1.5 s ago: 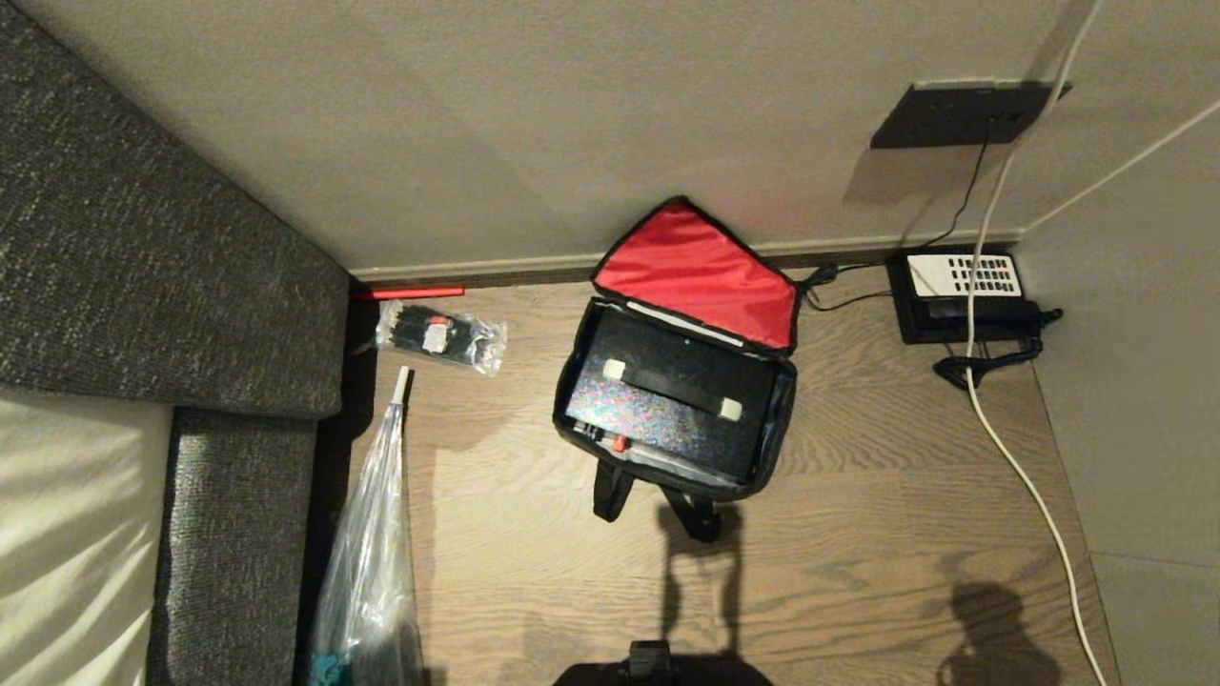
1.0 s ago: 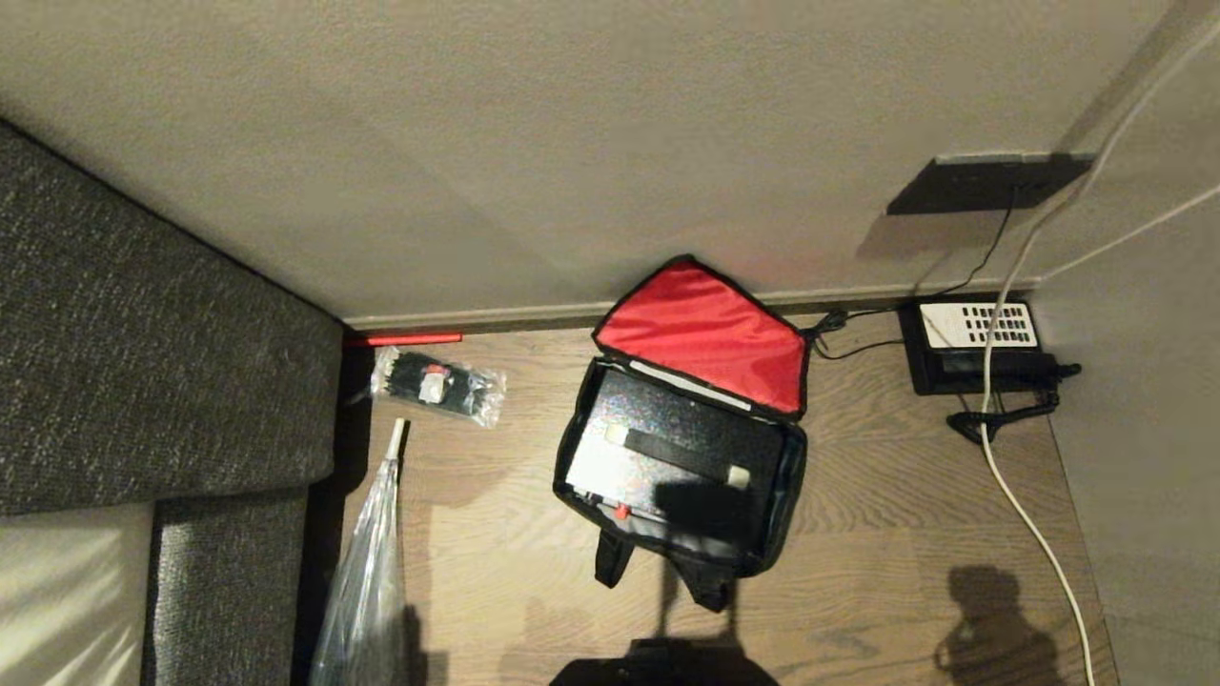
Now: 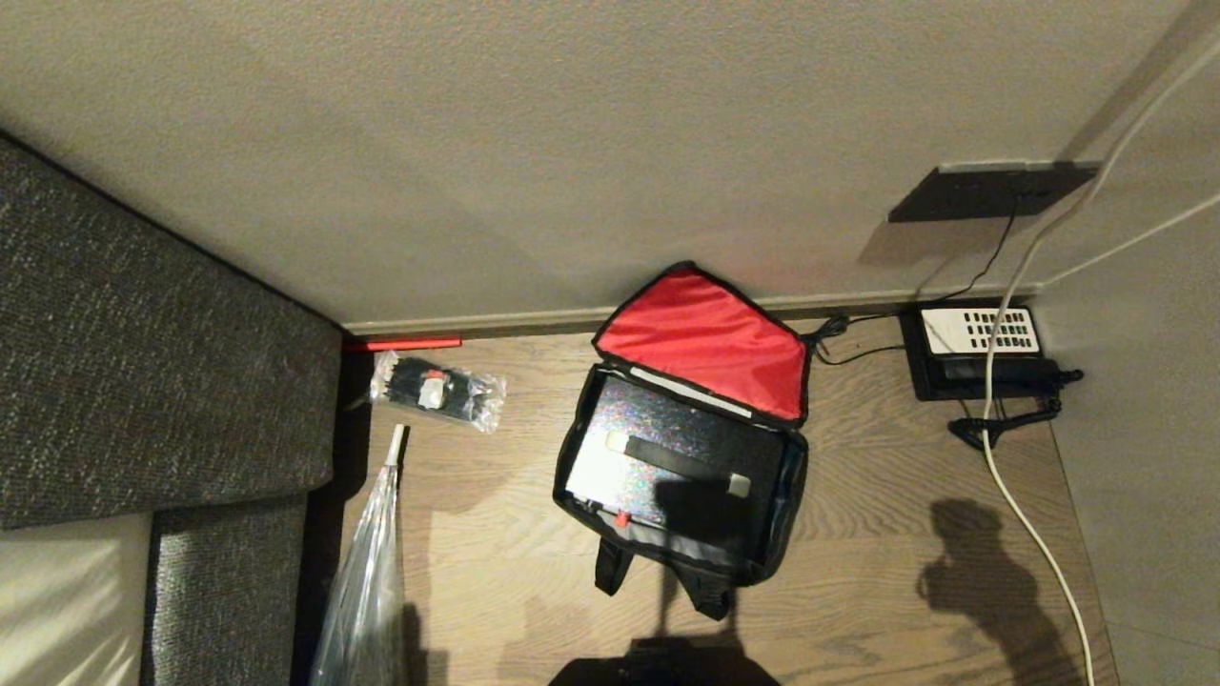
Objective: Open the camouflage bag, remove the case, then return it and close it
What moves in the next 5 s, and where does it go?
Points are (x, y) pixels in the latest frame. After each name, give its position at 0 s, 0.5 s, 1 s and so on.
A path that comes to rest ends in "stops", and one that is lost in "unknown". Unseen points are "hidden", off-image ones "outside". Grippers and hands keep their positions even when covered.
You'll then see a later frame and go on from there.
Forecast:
camouflage bag with red-lined lid: (682, 444) (684, 435) (686, 427) (688, 415) stops
robot's right gripper: outside outside outside outside (1184, 557) (939, 444) (851, 399) (871, 369) (889, 388) (855, 347) (831, 353)

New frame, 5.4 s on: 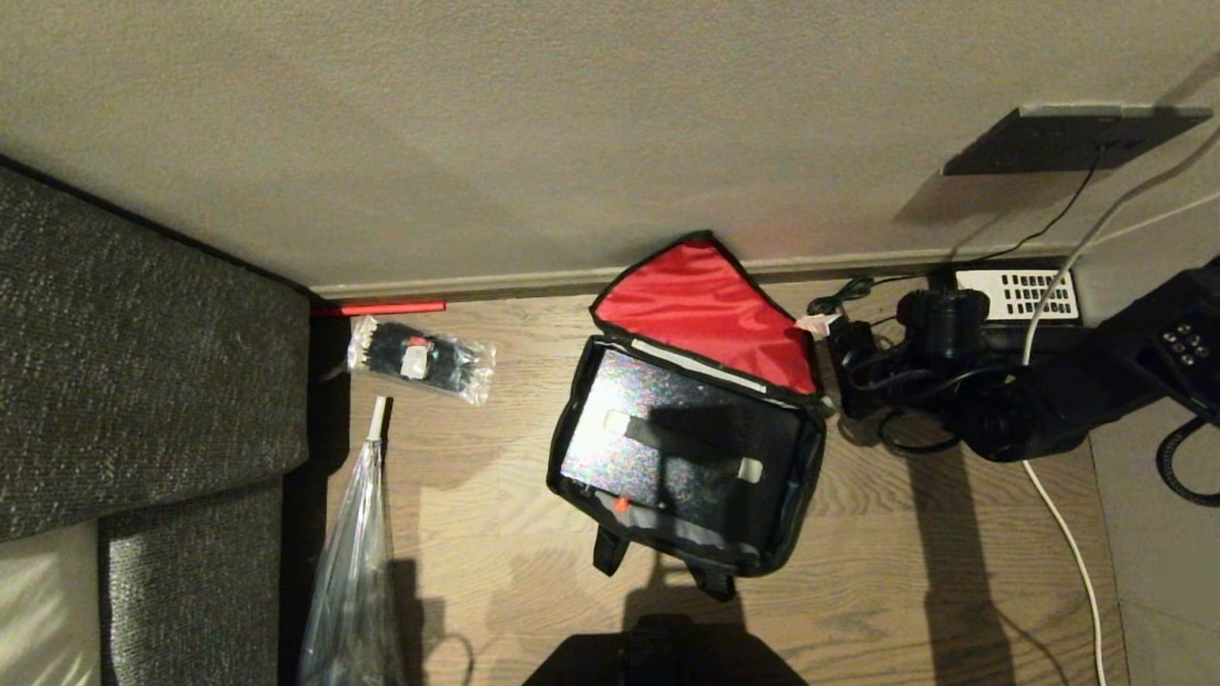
robot's right gripper: (819, 354) (821, 350) (819, 350) (821, 347) (834, 347) (849, 341) (849, 377) (846, 422) (847, 428) (848, 428) (843, 442)

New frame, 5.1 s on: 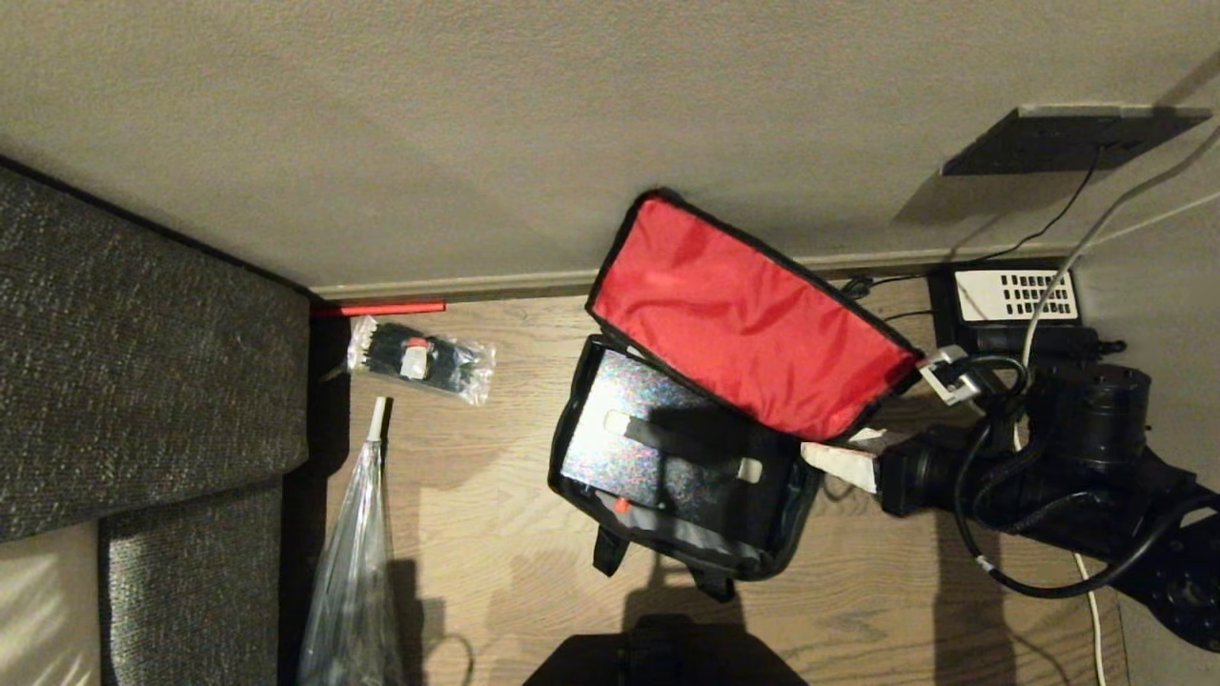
camouflage bag with red-lined lid: (709, 400) (699, 412) (683, 440) (675, 454) (675, 454) (675, 454) (675, 454) (675, 454) (675, 454) (675, 454) (672, 471)
robot's right gripper: (843, 445) (831, 437) (822, 489) (842, 525) (974, 506) (1196, 627) outside outside stops

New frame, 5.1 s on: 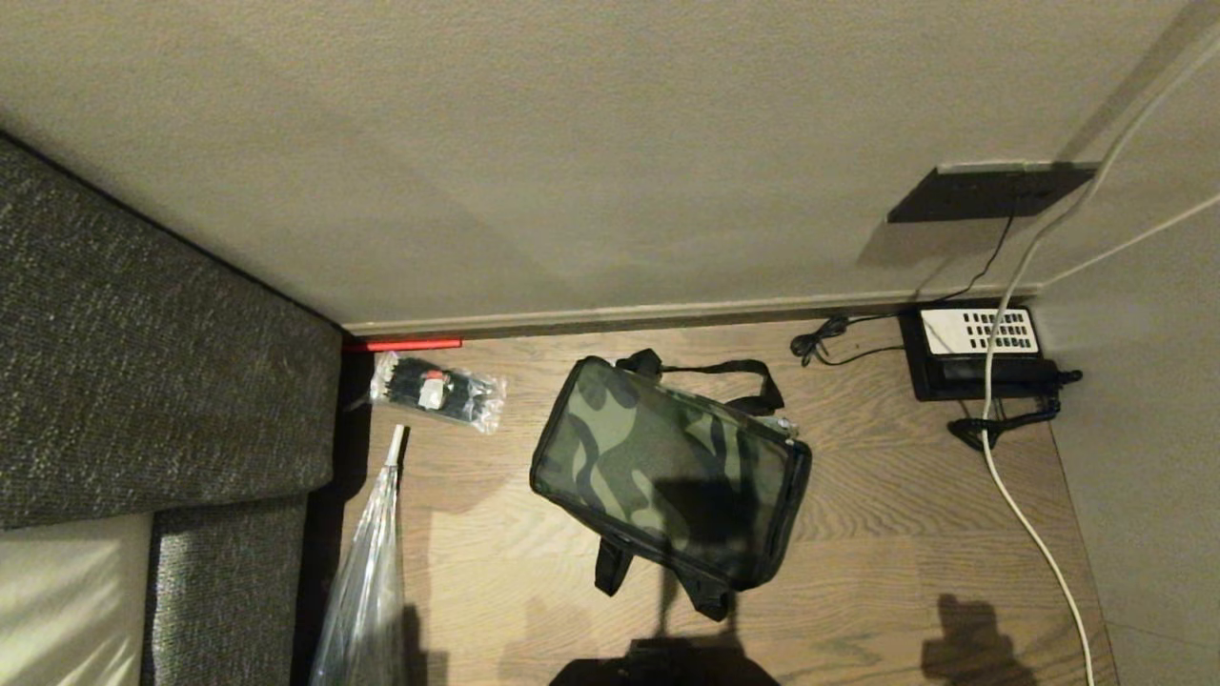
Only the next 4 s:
camouflage bag with red-lined lid: (671, 476) (668, 497) (665, 518) (663, 539) (662, 561) (662, 583) (661, 603) (661, 618) (661, 621)

